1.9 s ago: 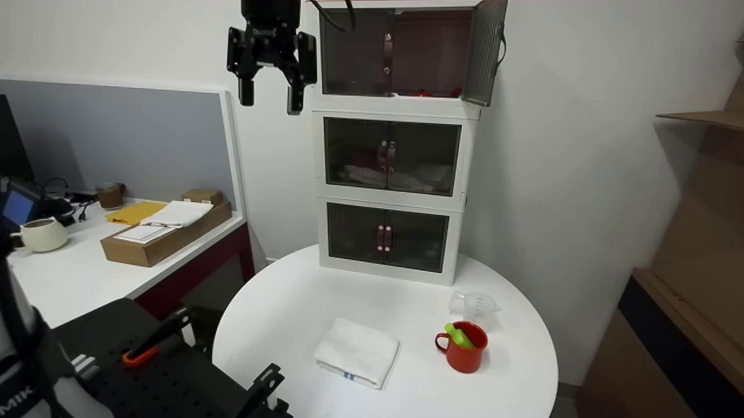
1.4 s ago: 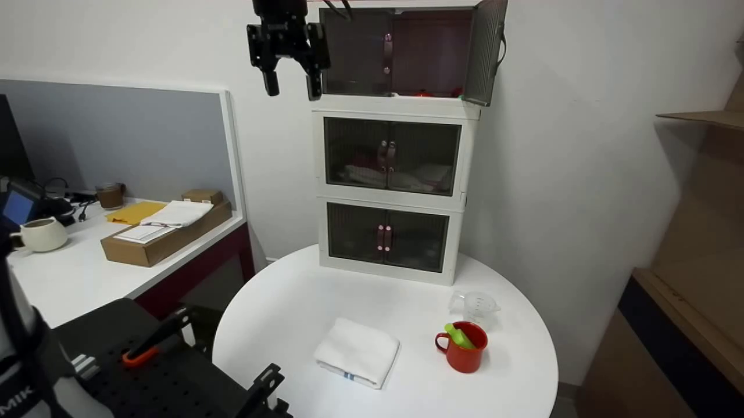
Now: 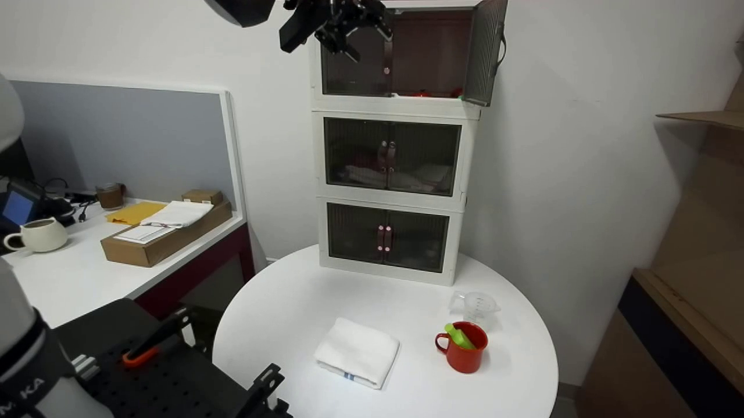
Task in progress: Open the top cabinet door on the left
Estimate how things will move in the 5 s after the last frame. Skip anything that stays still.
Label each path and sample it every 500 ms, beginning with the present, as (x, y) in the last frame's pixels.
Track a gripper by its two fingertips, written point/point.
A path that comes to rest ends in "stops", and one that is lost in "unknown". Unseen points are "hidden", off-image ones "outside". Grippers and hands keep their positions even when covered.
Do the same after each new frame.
gripper: (388, 38)/(359, 58) (390, 6)/(362, 32) (366, 21)/(347, 36) (372, 56)/(363, 59) (370, 41)/(370, 37) (372, 30)/(371, 27) (380, 46)/(368, 46) (401, 51)/(387, 55) (404, 54)/(387, 59) (392, 58)/(376, 62) (389, 54)/(372, 58)

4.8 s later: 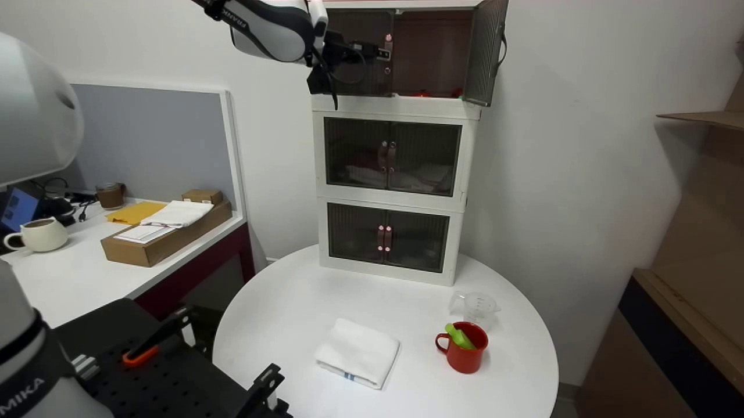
gripper: (387, 56)/(370, 61) (397, 50)/(381, 55) (408, 56)/(394, 59) (396, 57)/(392, 58) (389, 56)/(388, 57) (379, 56)/(378, 57) (377, 50)/(370, 57) (365, 48)/(353, 59) (363, 14)/(347, 30) outside outside

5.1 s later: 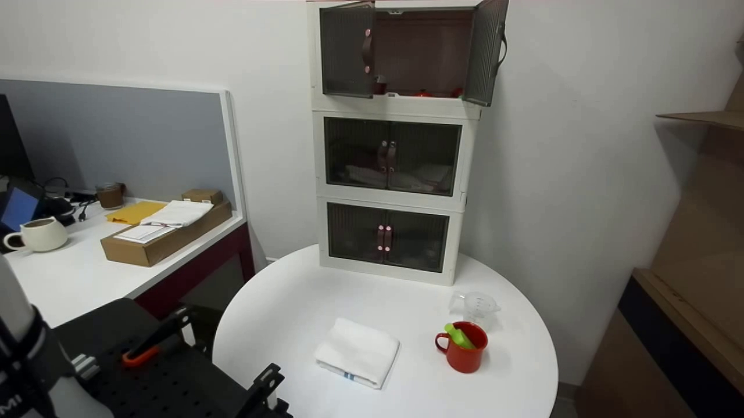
dark translucent cabinet door with handle: (348, 50) (348, 50) (348, 50) (348, 50) (348, 50) (348, 50) (345, 50) (334, 49) (320, 49) (304, 48) (298, 48)
gripper: outside (362, 13)/(336, 28) outside outside outside outside/(378, 9) (381, 8)/(356, 4) (358, 20)/(333, 10) (329, 16)/(293, 4) (298, 14)/(255, 3) (287, 15)/(244, 6)

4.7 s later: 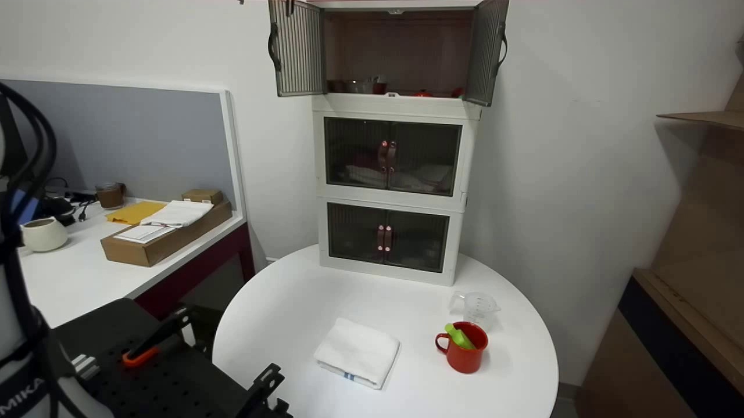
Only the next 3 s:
gripper: (290, 17)/(247, 7) outside outside (426, 5)/(377, 10) (433, 124)/(391, 128) (432, 219)/(394, 218) (420, 258)/(389, 257)

